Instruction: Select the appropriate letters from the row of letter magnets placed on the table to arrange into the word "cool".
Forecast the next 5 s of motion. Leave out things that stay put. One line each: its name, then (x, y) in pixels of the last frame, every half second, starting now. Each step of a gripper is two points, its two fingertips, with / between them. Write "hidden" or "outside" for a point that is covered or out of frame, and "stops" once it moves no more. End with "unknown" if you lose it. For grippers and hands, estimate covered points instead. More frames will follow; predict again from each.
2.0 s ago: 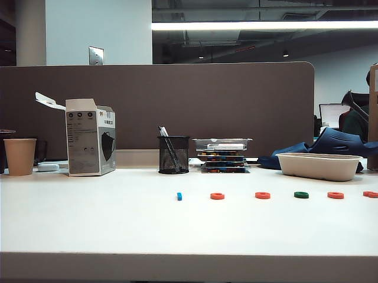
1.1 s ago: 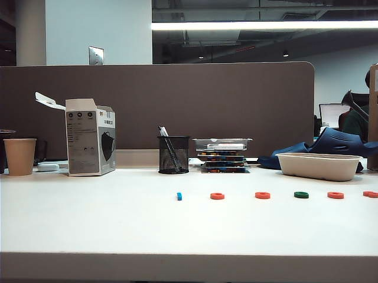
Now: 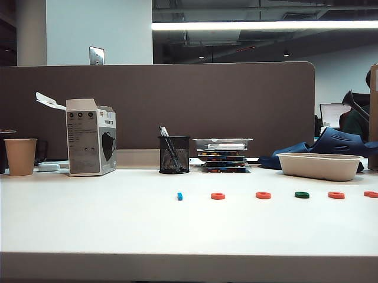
robot's right gripper: outside outside outside outside outside outside (264, 57)/(282, 63) (211, 143)/(236, 144) (204, 170)/(228, 170) (202, 187)/(226, 186) (205, 193)/(228, 191)

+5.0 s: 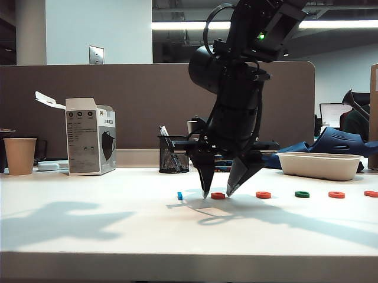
red letter c magnet: (217, 196) (217, 196) (217, 196) (217, 196) (217, 196) (216, 196) (215, 196) (216, 196) (221, 174) (236, 175) (239, 209)
robot's right gripper: (205, 193)/(228, 192) (199, 193)/(223, 192) (200, 195)/(224, 194) (202, 195)/(224, 194) (204, 195)/(224, 195) (206, 196)/(222, 195) (207, 195)/(221, 195) (207, 195)/(221, 194) (210, 171)/(224, 171) (237, 169)/(253, 169) (228, 207)/(246, 206)

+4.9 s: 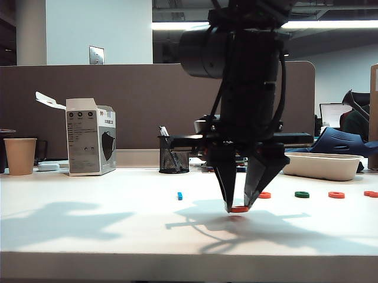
robot's right gripper: (228, 206)/(247, 205) (228, 207)/(246, 206) (228, 207)/(248, 206) (221, 204)/(253, 202) (237, 164)/(269, 159) (245, 162)/(274, 162) (246, 193)/(276, 191) (244, 195)/(273, 193) (246, 195)/(275, 194) (248, 195)/(273, 194) (249, 195)/(272, 194)

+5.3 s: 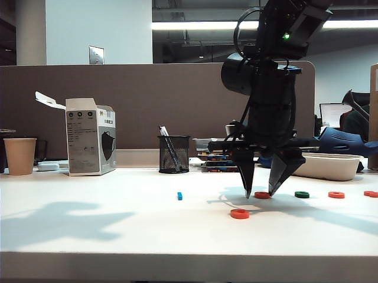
red letter o magnet: (262, 195) (260, 195) (259, 195) (261, 195) (272, 165) (282, 181) (284, 191) (287, 200) (286, 209) (285, 215) (285, 215)
robot's right gripper: (249, 195)/(272, 194) (252, 195)/(269, 194) (253, 195)/(268, 194) (253, 195)/(268, 194) (262, 163)/(278, 162) (279, 177)/(297, 178) (274, 191)/(292, 192) (277, 196)/(297, 197) (267, 171)/(289, 172) (327, 159)/(354, 157) (324, 188)/(353, 187)

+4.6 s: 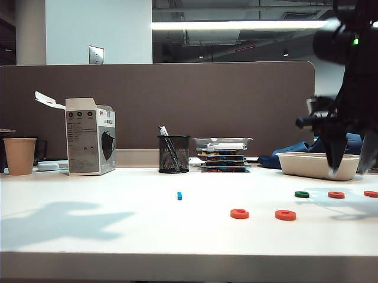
red letter o magnet: (336, 195) (336, 195) (336, 195) (336, 195) (336, 195) (336, 195) (336, 195) (335, 196) (335, 196) (339, 196) (347, 182)
robot's right gripper: (332, 173)/(362, 172) (321, 188)/(349, 187) (325, 193)/(353, 192) (322, 196)/(350, 195) (325, 200)/(353, 199) (329, 202)/(352, 202) (330, 202)/(351, 202) (333, 202)/(347, 202) (332, 202)/(348, 201) (332, 198)/(348, 198) (341, 181)/(357, 181)

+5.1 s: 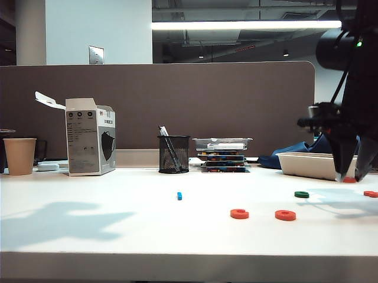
red letter o magnet: (348, 180) (348, 178) (344, 191) (331, 192) (329, 192) (328, 195) (323, 214) stops
robot's right gripper: (340, 179)/(356, 179) (330, 147)/(347, 148) (340, 196)/(359, 198) (317, 188)/(336, 192) (319, 189)/(338, 193) (319, 196)/(338, 200) (313, 202)/(340, 208) (278, 148)/(302, 156) (208, 123)/(229, 135) (170, 172)/(194, 176) (165, 186)/(189, 188)

